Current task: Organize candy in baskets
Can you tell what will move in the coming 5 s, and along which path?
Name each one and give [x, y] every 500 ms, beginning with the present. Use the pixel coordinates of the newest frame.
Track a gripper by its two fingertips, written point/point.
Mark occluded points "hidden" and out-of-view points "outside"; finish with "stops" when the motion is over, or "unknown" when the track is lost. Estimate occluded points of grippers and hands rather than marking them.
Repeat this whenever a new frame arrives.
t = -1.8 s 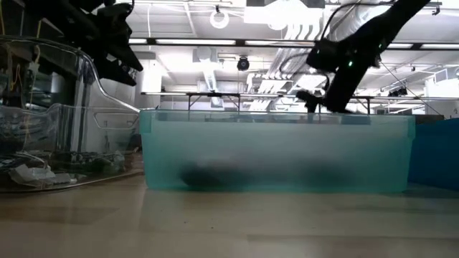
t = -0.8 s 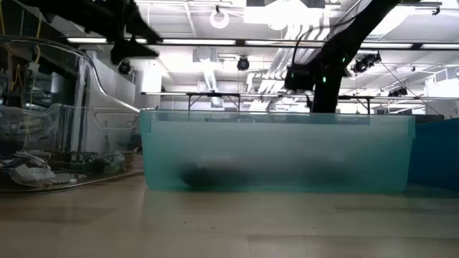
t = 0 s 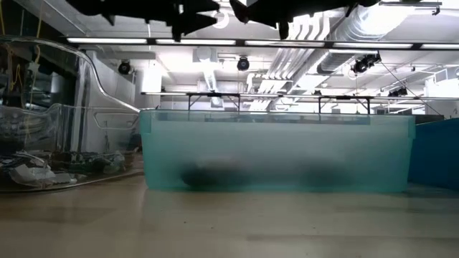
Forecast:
small dark wrapped candy: [239, 10] [237, 4] [237, 6] [232, 15] [138, 49] [72, 113] [62, 156] [67, 158] [72, 159] [75, 153] [75, 153]
robot's left gripper: [215, 22]/[217, 9] [235, 11]/outside outside [232, 4]/[232, 4] [150, 39]/[150, 39] [82, 58]/[82, 58] [67, 131]/[67, 131] [72, 161]/[72, 161] [66, 153]/[53, 151] [68, 97]/[49, 81] [132, 78]/[133, 70]
robot's right gripper: [242, 16]/[242, 16] [239, 9]/[239, 9] [239, 9]/[239, 10] [242, 11]/[243, 16] [266, 33]/[274, 45] [274, 55]/[283, 64] [277, 60]/[287, 67] [279, 63]/[288, 71] [279, 62]/[288, 71] [293, 79]/[307, 87] [334, 132]/[350, 141]

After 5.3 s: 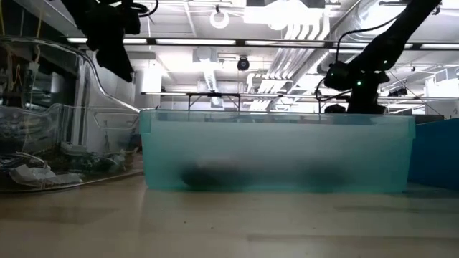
brown wrapped candy: hidden hidden hidden [345, 105] [324, 68] [310, 22] [282, 13] [263, 96] [274, 164] [267, 170] [274, 171]
robot's left gripper: [130, 81]/[130, 73] [114, 87]/[112, 78] [109, 88]/[108, 80] [113, 74]/[111, 65] [154, 43]/[155, 30] [182, 30]/[186, 11] [186, 17]/outside [184, 14]/outside [178, 26]/[185, 5] stops
robot's right gripper: [342, 142]/[357, 150] [352, 150]/[364, 156] [361, 161]/[369, 162] [356, 133]/[357, 133] [322, 68]/[322, 68] [314, 25]/[314, 25] [301, 1]/[301, 1] [257, 72]/[257, 72] [276, 148]/[276, 148] [264, 135]/[264, 135] [274, 147]/[274, 147]

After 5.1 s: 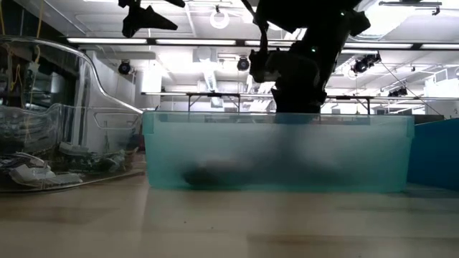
brown wrapped candy: [276, 171] [266, 173] [264, 174] stops
brown candy bar with red logo: [215, 172] [206, 170] stops
robot's left gripper: [177, 28]/[184, 8] [177, 28]/[184, 8] [177, 28]/[184, 8] [177, 28]/[184, 8] [178, 27]/[185, 7] outside [125, 1]/[125, 1] [117, 18]/[117, 18] [120, 28]/[120, 28] stops
robot's right gripper: [275, 147]/[275, 147] [256, 143]/[256, 143] [254, 158]/[255, 158] [256, 161]/[259, 162] [293, 97]/[291, 105] [365, 93]/[368, 99] [348, 59]/[348, 59] [359, 38]/[359, 38] [367, 33]/[367, 33] [383, 46]/[383, 46] [382, 59]/[382, 59]

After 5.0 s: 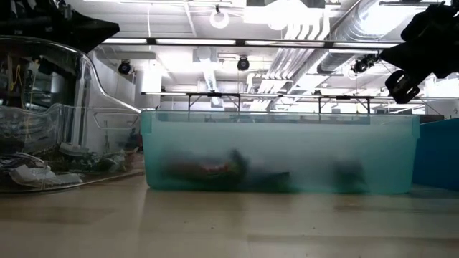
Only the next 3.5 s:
robot's left gripper: [120, 29]/[120, 29] [120, 39]/[120, 39] [116, 34]/[116, 34] stops

